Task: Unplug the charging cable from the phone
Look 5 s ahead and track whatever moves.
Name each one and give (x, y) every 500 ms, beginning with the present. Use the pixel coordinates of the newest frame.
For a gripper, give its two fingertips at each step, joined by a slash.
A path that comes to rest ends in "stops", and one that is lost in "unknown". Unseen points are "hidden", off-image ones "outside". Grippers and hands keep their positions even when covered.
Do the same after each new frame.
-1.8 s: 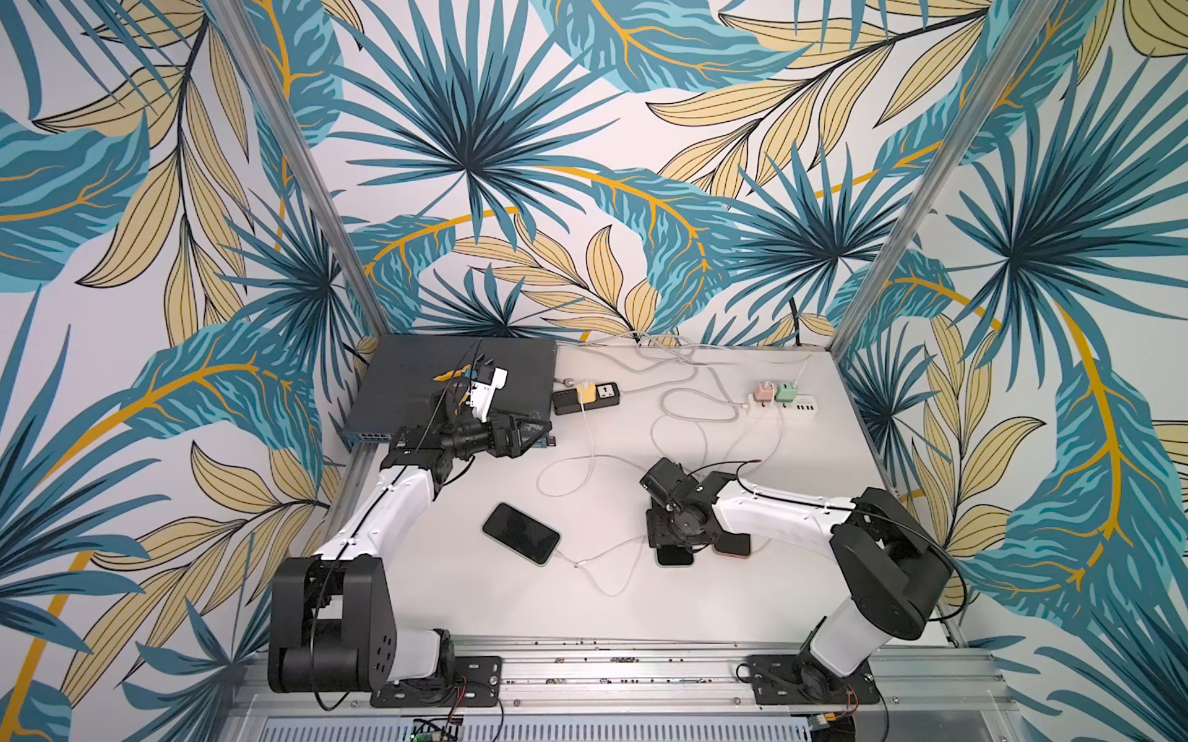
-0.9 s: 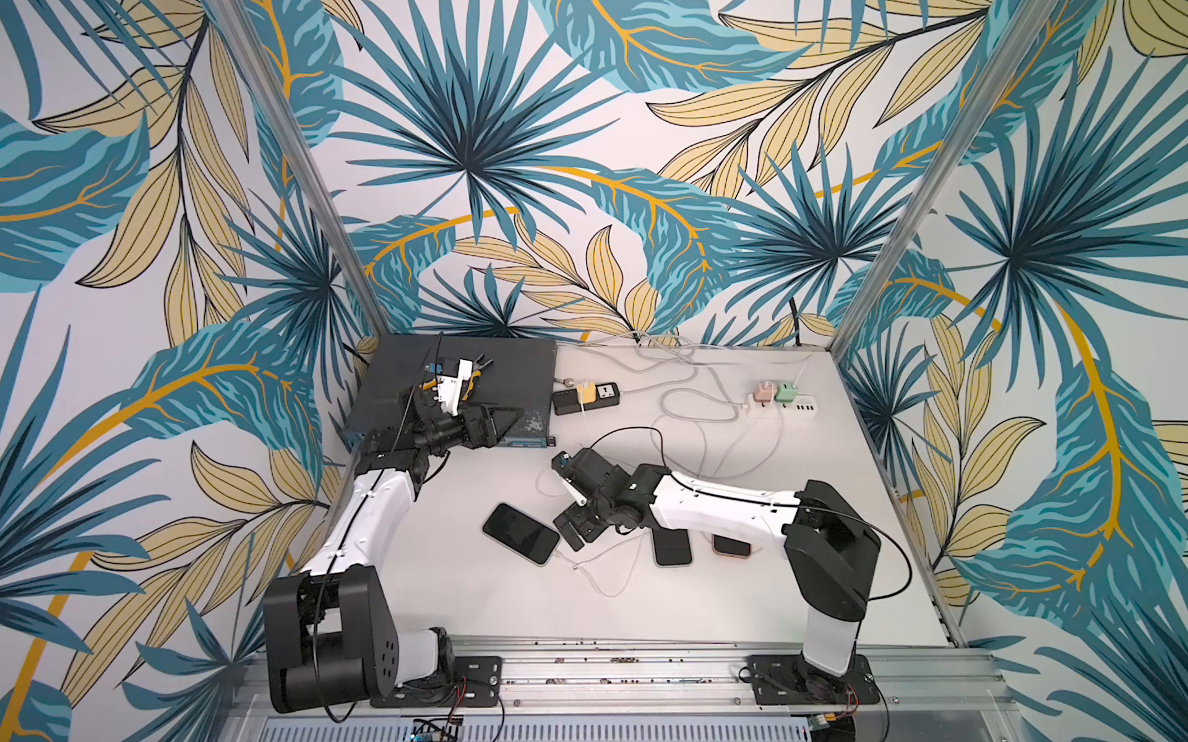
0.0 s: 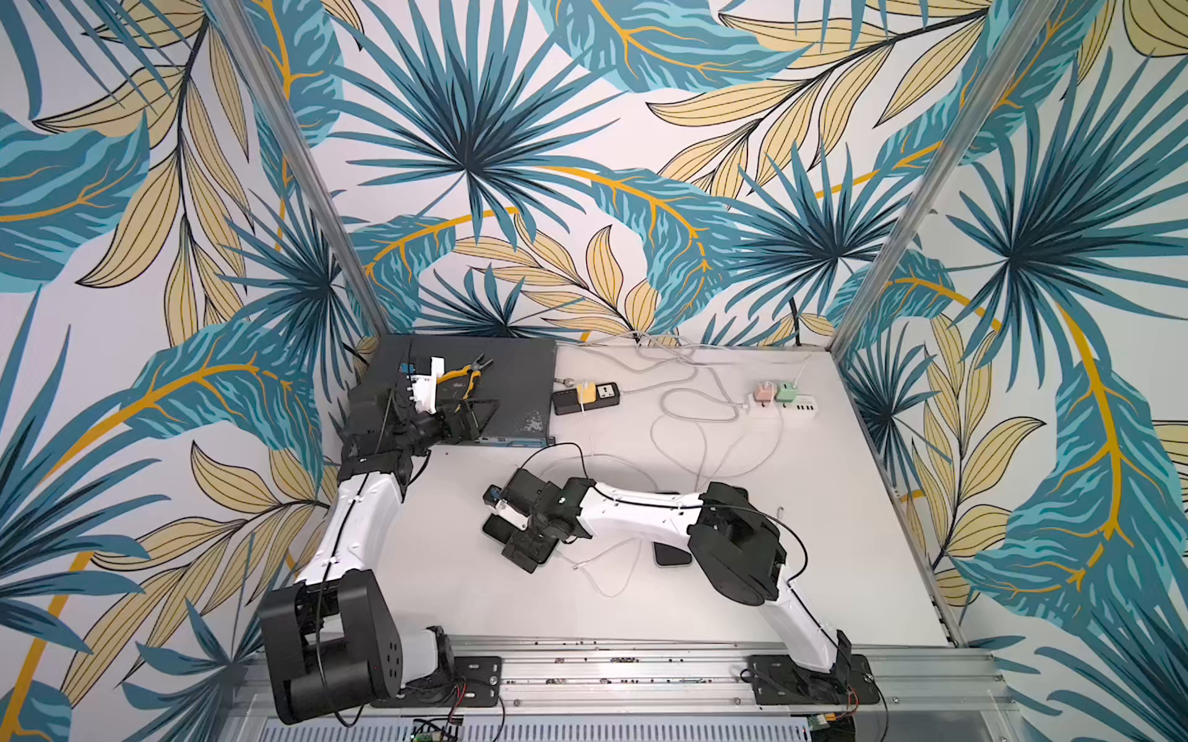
black smartphone with pale case: (522, 534) (520, 538) (523, 525) (540, 482) (549, 462) stops
robot's left gripper: (469, 403)/(498, 402) (469, 404)/(498, 403) (472, 403)/(500, 405) (480, 402)/(504, 408) (494, 402)/(511, 410) (524, 411)/(534, 423) (544, 422)/(548, 435) (548, 427)/(549, 436) (548, 426)/(550, 436) (543, 423)/(545, 433) (539, 420)/(542, 429)
robot's right gripper: (513, 558)/(538, 516) (514, 556)/(535, 521) (516, 551)/(536, 521) (530, 500)/(553, 482) (544, 471)/(559, 463) (547, 470)/(552, 460) (550, 475)/(552, 462) (551, 477)/(553, 463) (551, 479)/(554, 463) (562, 499)/(567, 480) (571, 520)/(576, 506)

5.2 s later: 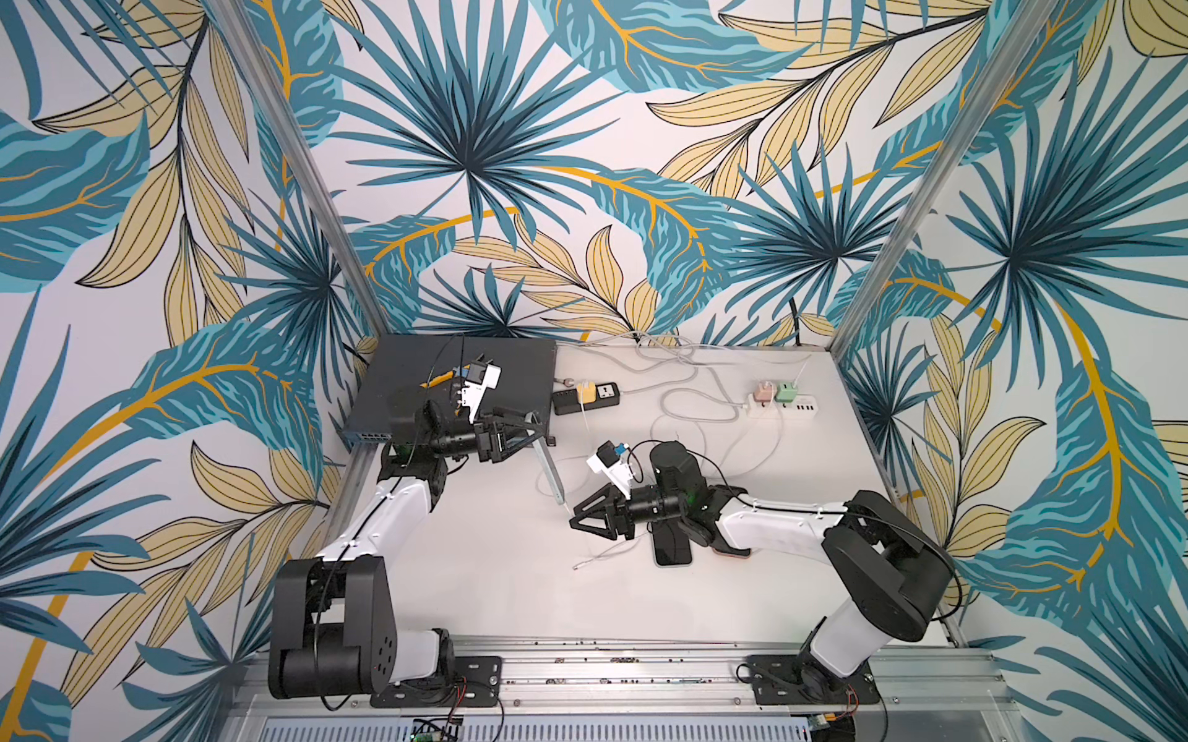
robot's right gripper: (571, 524)/(575, 512) (571, 521)/(572, 520) (571, 521)/(571, 521) (572, 524)/(572, 523) (571, 512)/(573, 510) (561, 513)/(578, 498) (551, 510)/(560, 483) (534, 487)/(545, 460) (535, 483)/(539, 459) (535, 481)/(537, 462) (538, 487)/(542, 470)

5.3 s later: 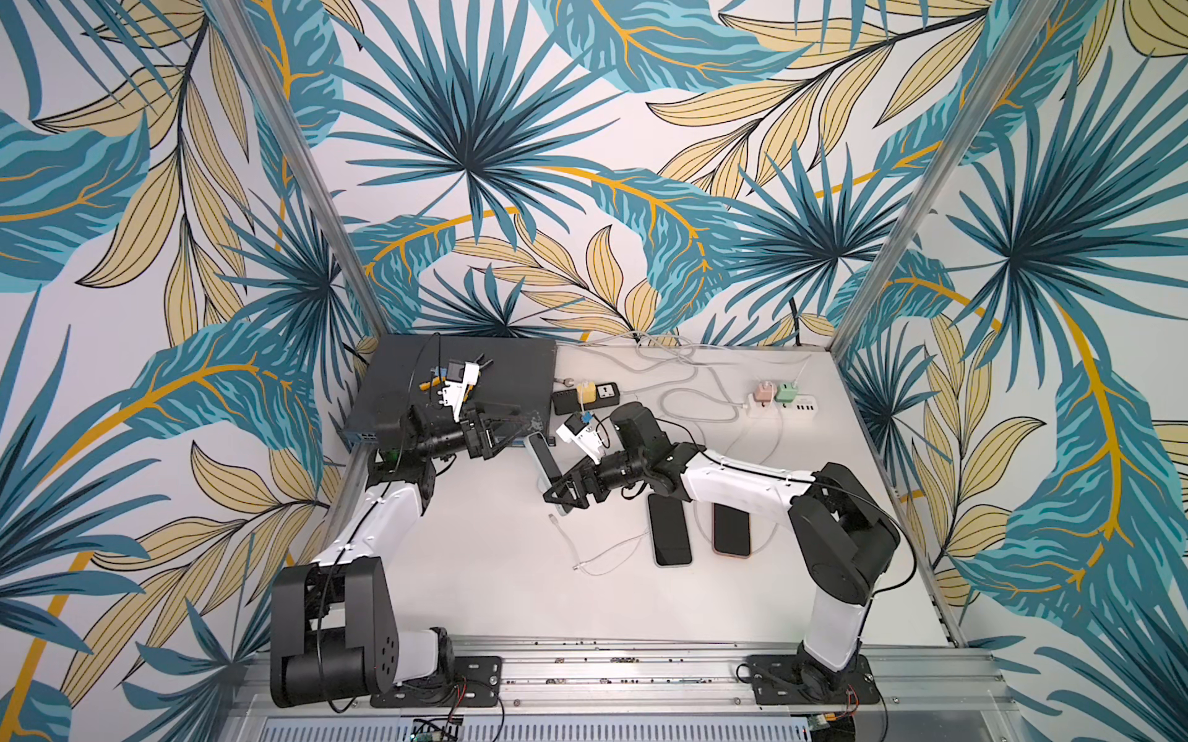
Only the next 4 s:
black smartphone with pale case: (549, 471) (568, 482) (586, 504) (595, 523) stops
robot's left gripper: (519, 410)/(528, 421) (508, 414)/(527, 420) (504, 414)/(525, 419) (502, 414)/(524, 419) (490, 415)/(520, 420) (462, 414)/(502, 419) (452, 429)/(495, 435) (448, 438)/(492, 443) (436, 457)/(482, 456)
robot's right gripper: (545, 497)/(558, 484) (557, 511)/(585, 497) (583, 530)/(614, 514) (587, 545)/(617, 527) (581, 531)/(621, 511) (668, 443)/(712, 440) (764, 424)/(809, 436) (788, 426)/(834, 438) (782, 445)/(829, 453)

